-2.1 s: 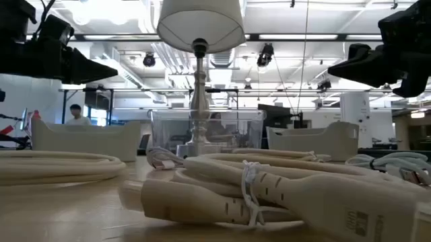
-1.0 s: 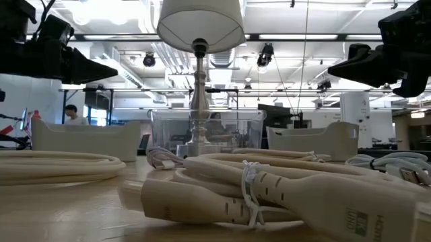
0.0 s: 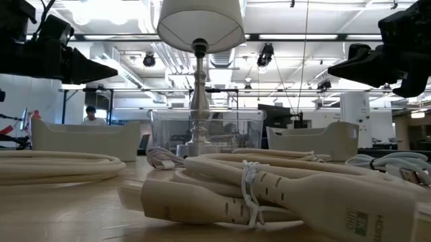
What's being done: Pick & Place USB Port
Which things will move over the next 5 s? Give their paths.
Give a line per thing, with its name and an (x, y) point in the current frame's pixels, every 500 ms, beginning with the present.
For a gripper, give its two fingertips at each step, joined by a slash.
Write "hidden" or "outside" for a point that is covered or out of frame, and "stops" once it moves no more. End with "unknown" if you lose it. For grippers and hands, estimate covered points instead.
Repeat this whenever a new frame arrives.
robot's left gripper: (114, 78)/(114, 77) (114, 78)/(114, 77) (114, 78)/(114, 77) (114, 78)/(114, 77) (114, 78)/(114, 77) (114, 78)/(114, 77) (114, 78)/(114, 77) (115, 77)/(114, 76) (115, 76)/(114, 76) (109, 77)/(104, 74) (113, 72)/(103, 67)
robot's right gripper: (330, 73)/(328, 73) (330, 73)/(328, 73) (330, 73)/(328, 73) (330, 73)/(328, 73) (330, 73)/(328, 73) (329, 72)/(328, 72) (328, 73)/(327, 72) (328, 74)/(327, 74) (325, 56)/(324, 58) (326, 31)/(325, 33) (313, 37)/(313, 38)

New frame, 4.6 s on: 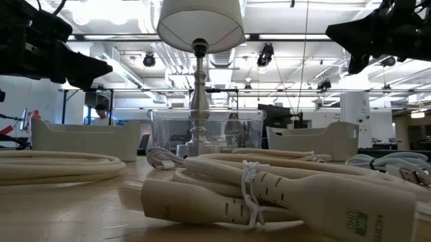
coiled white HDMI cable: (44, 167) (44, 167) (44, 167) (44, 167) (44, 167) (44, 167) (44, 167) (42, 165) (52, 153) (71, 134) (91, 115)
robot's left gripper: (109, 77)/(104, 74) (113, 69)/(103, 64) (114, 65)/(103, 57) (117, 56)/(106, 44) (119, 58)/(106, 43) (108, 80)/(84, 66) (102, 145)/(85, 142) (96, 162)/(85, 162) (116, 130)/(113, 129) (129, 60)/(128, 60) (115, 68)/(115, 71)
robot's right gripper: (325, 32)/(324, 34) (309, 35)/(308, 37) (283, 28)/(283, 30) (272, 52)/(270, 57) (296, 64)/(290, 74) (292, 54)/(283, 64) (287, 39)/(278, 48) stops

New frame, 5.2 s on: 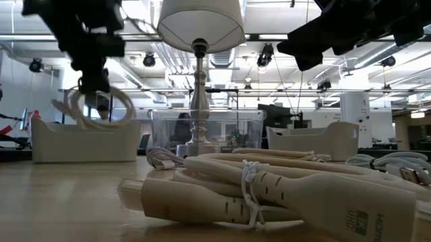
coiled white HDMI cable: (98, 108) (100, 116) (102, 125) (103, 132) stops
coiled white HDMI cable: (286, 195) (286, 195) (286, 195) (286, 195) (286, 195) (286, 195) (286, 195) (286, 195) (281, 190) (197, 179) (110, 159)
robot's left gripper: (105, 84)/(106, 87) (112, 94)/(113, 96) (108, 100)/(109, 109) (115, 87)/(118, 98) (154, 71)/(156, 73) (172, 50)/(166, 39) (200, 57)/(195, 40) (214, 134)/(218, 120) (216, 180)/(222, 176) (184, 202)/(184, 202) (146, 132)/(146, 132)
robot's right gripper: (287, 40)/(279, 48) (287, 41)/(279, 49) (287, 41)/(279, 49) (287, 40)/(278, 48) (281, 55)/(276, 62) (288, 98)/(284, 103) (287, 126)/(281, 130) (284, 123)/(278, 127) (282, 118)/(277, 123) stops

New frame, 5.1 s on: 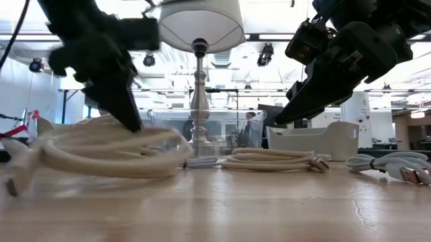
coiled white HDMI cable: (100, 154) (98, 84) (113, 65) (109, 95) (99, 120) (93, 126) stops
thin cream cable coil: (275, 160) (275, 160) (275, 160) (275, 160) (275, 160) (275, 160) (275, 160) (275, 160) (276, 160) (266, 127) (239, 72)
robot's left gripper: (136, 121)/(135, 121) (113, 63)/(113, 63) (111, 40)/(111, 41) (97, 69)/(98, 71) (88, 93)/(92, 95) (94, 86)/(102, 91) (103, 78)/(111, 82) (103, 79)/(111, 83) (104, 79)/(111, 83) (106, 80)/(113, 84) (122, 82)/(128, 81)
robot's right gripper: (282, 117)/(277, 122) (281, 116)/(276, 121) (281, 116)/(276, 121) (281, 116)/(276, 121) (281, 116)/(276, 121) (264, 105)/(262, 110) (262, 108)/(262, 113) (250, 142)/(251, 146) (255, 171)/(255, 170) (254, 134)/(254, 135) (223, 66)/(223, 66)

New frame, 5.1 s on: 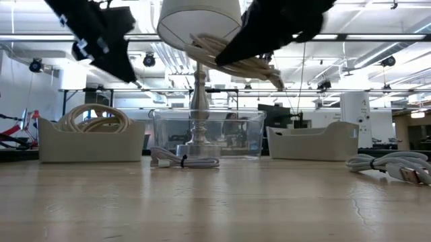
thin cream cable coil: (232, 60) (227, 62) (226, 80) (224, 85) (207, 106) (199, 122) (197, 133) (196, 141) stops
robot's left gripper: (129, 75)/(136, 74) (165, 44)/(170, 33) (165, 44)/(170, 33) (165, 44)/(170, 33) (164, 46)/(168, 36) (163, 47)/(167, 38) (162, 49)/(166, 39) (160, 49)/(163, 40) (150, 23)/(150, 15) (148, 19)/(147, 13) (148, 19)/(147, 13)
robot's right gripper: (219, 63)/(219, 63) (208, 67)/(209, 67) (200, 71)/(200, 71) (200, 74)/(200, 75) (181, 92)/(181, 92) (171, 111)/(173, 111) (169, 110)/(176, 110) (189, 81)/(194, 82) (273, 48)/(274, 55) (417, 89)/(407, 101) outside

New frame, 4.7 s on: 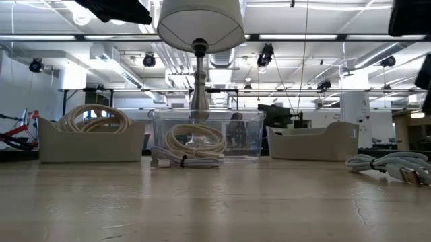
loose cream cable coil: hidden hidden hidden hidden (427, 148) (387, 22) (295, 23) (252, 44) (208, 65) (200, 86) (204, 113)
white USB cable with black tie: (391, 167) (391, 167) (391, 167) (390, 167) (388, 167) (331, 149) (304, 163) (315, 165) (326, 167) stops
robot's right gripper: outside outside outside outside outside (369, 26)/(369, 26) outside (227, 43)/(227, 43) (188, 54)/(188, 54) (177, 93)/(177, 93) (189, 103)/(191, 102)

